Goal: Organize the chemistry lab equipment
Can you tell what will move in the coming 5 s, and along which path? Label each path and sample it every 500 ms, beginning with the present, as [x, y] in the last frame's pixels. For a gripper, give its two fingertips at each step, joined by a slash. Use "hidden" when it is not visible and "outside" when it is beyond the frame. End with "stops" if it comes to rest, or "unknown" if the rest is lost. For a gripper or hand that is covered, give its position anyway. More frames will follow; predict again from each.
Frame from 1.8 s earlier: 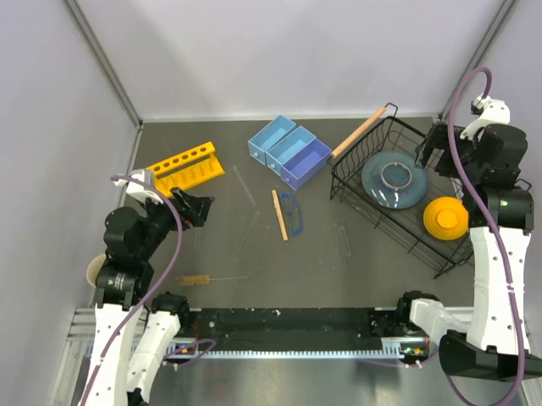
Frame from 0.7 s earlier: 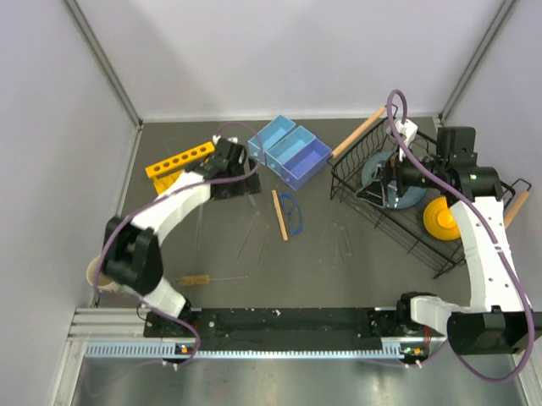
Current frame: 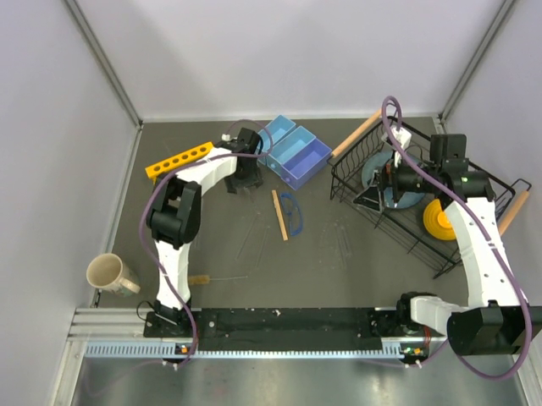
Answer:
clear glass test tube: [245, 186] [245, 186] [244, 183] [264, 173] [278, 165] [278, 166] [275, 177] [269, 201] [269, 217] stops
robot's left gripper: [237, 192]/[255, 187] [245, 190]/[249, 189] [243, 187]/[247, 186] [262, 182]/[266, 180] [286, 180]/[289, 179] [285, 181]/[288, 180] [263, 186]/[283, 181] [253, 197]/[268, 192] [259, 203]/[267, 200] [260, 206]/[263, 206] [259, 207]/[261, 206]
robot's right gripper: [353, 199]/[367, 183] [352, 204]/[366, 187] [351, 207]/[364, 190] [313, 219]/[319, 199] [280, 203]/[291, 196] [281, 199]/[282, 199] [282, 210]/[283, 209] [278, 237]/[279, 235] [281, 241]/[282, 238] [281, 242]/[282, 239] [281, 245]/[283, 236]

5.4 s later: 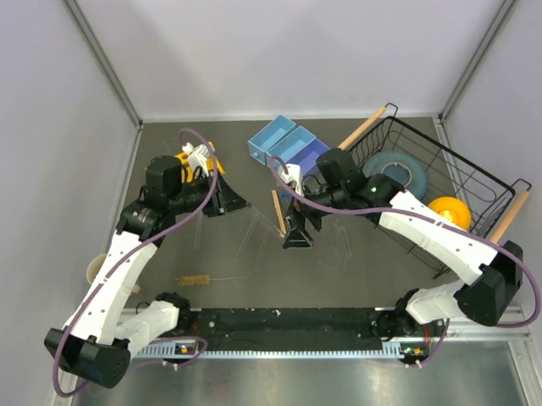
clear glass test tube: [263, 219] [223, 192] [202, 160] [195, 139] [196, 139] [197, 139] [197, 139] [199, 140] [201, 148] [205, 156] [205, 156]
robot's left gripper: [247, 204]/[250, 204] [218, 185]/[223, 185] [190, 146]/[195, 145] [189, 131]/[194, 130] [193, 137]/[198, 136] [193, 136]/[198, 135] [192, 131]/[197, 130] [193, 129]/[198, 128] [196, 139]/[201, 138] [194, 151]/[208, 149] [172, 145]/[201, 139]
robot's right gripper: [282, 244]/[285, 220] [299, 229]/[303, 202] [306, 228]/[310, 201] [307, 228]/[311, 201] [308, 228]/[311, 202] [308, 228]/[311, 202] [308, 228]/[311, 202] [308, 227]/[312, 202] stops

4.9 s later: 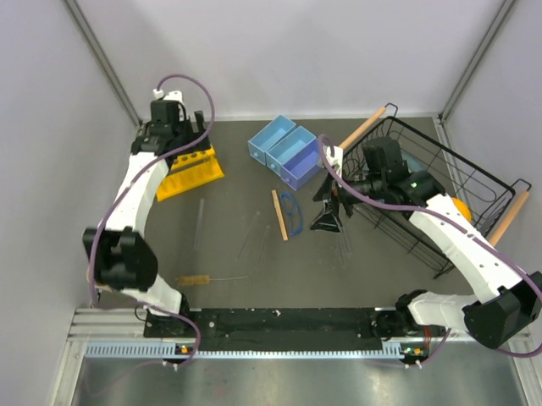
clear glass test tube: [248, 235] [248, 235] [248, 235] [248, 235] [249, 227] [251, 217] [259, 203] [274, 187] [280, 178] [281, 180] [282, 189]
robot's left gripper: [179, 147]/[206, 142] [173, 178]/[202, 172] [202, 230]/[223, 223] [234, 244]/[254, 243] [241, 244]/[248, 245] [241, 241]/[245, 242] [259, 212]/[262, 212] [283, 193]/[286, 192] [288, 191]/[290, 189] [275, 194]/[291, 186] [250, 186]/[264, 177]
robot's right gripper: [309, 225]/[313, 199] [317, 238]/[325, 213] [296, 242]/[304, 220] [291, 242]/[298, 222] [292, 237]/[301, 218] [293, 239]/[301, 219] [289, 235]/[294, 220] [278, 219]/[285, 213] [282, 212]/[283, 211] [284, 216]/[285, 215] [289, 225]/[290, 223]

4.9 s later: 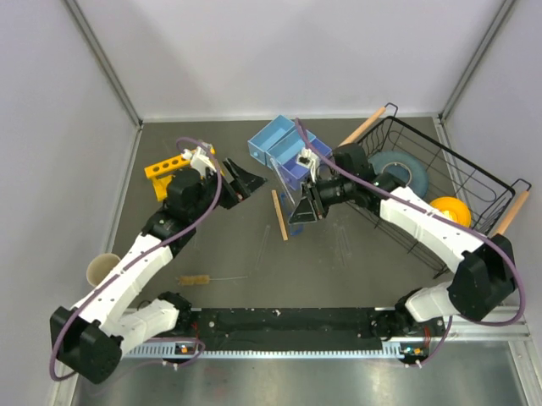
clear glass test tube: [284, 185] [279, 201] [279, 206] [279, 209] [275, 210] [260, 209] [203, 175] [184, 154] [181, 146] [182, 144] [185, 146]
robot's left gripper: [252, 189]/[267, 180] [259, 180]/[272, 176] [263, 190]/[272, 186] [271, 193]/[275, 192] [270, 195]/[273, 194] [245, 192]/[249, 191] [191, 165]/[195, 163] [171, 138]/[176, 137] [173, 137]/[178, 136] [177, 136]/[181, 135] [182, 142]/[186, 141]
robot's right gripper: [288, 221]/[290, 219] [290, 234]/[291, 231] [291, 238]/[292, 235] [291, 239]/[291, 237] [291, 242]/[292, 237] [296, 245]/[300, 223] [308, 234]/[311, 211] stops

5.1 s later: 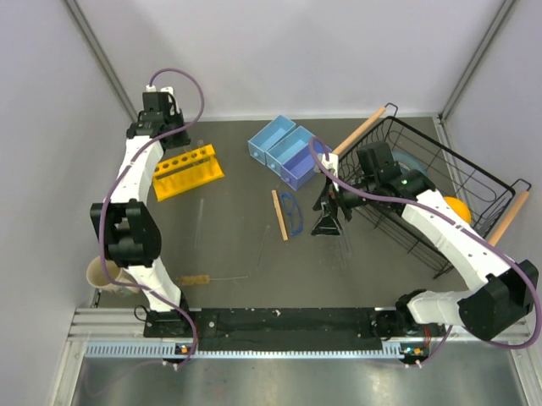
clear glass test tube: [186, 148] [194, 157] stops
clear glass test tube: [199, 223] [199, 223] [199, 223] [199, 223] [199, 223] [199, 223] [199, 223] [213, 220] [250, 206] [272, 188] [269, 176]
robot's left gripper: [183, 142]/[188, 141] [183, 147]/[193, 145] [162, 148]/[188, 142] [163, 174]/[191, 166] [185, 221]/[208, 212] [191, 234]/[207, 228] [194, 237]/[203, 233] [206, 235]/[210, 234] [261, 217]/[264, 216] [279, 201]/[281, 199] [278, 192]/[280, 191]
robot's right gripper: [310, 231]/[314, 209] [311, 230]/[314, 208] [312, 233]/[316, 210] [317, 238]/[321, 213] [319, 241]/[324, 216] [319, 242]/[323, 217] [317, 241]/[322, 217] [315, 242]/[318, 220] [300, 241]/[303, 228] [276, 223]/[281, 215] [272, 213]/[273, 212]

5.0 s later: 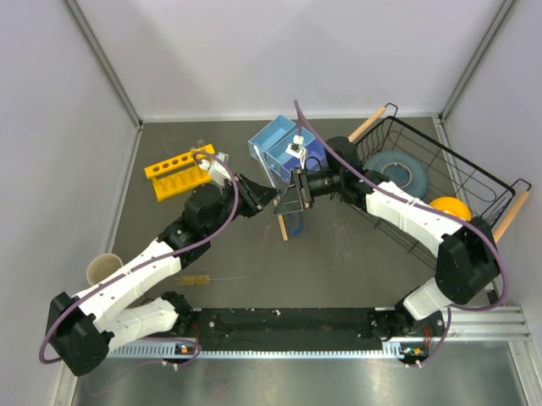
clear glass test tube: [268, 175] [271, 181] [270, 193] [270, 203] [270, 207] [259, 207] [228, 203] [187, 181] [177, 163] stops
robot's left gripper: [278, 192]/[280, 190] [254, 192]/[272, 185] [238, 180]/[256, 173] [254, 189]/[261, 186] [257, 192]/[261, 190] [255, 194]/[257, 193] [216, 190]/[220, 189] [170, 164]/[175, 162] [163, 144]/[168, 142] [167, 143]/[172, 142] [170, 145]/[175, 144]
robot's right gripper: [272, 213]/[273, 212] [276, 218]/[277, 217] [281, 232]/[281, 230] [282, 237]/[283, 234] [283, 239]/[284, 237] [285, 241]/[285, 237] [289, 240]/[292, 224] [293, 233]/[297, 217] stops

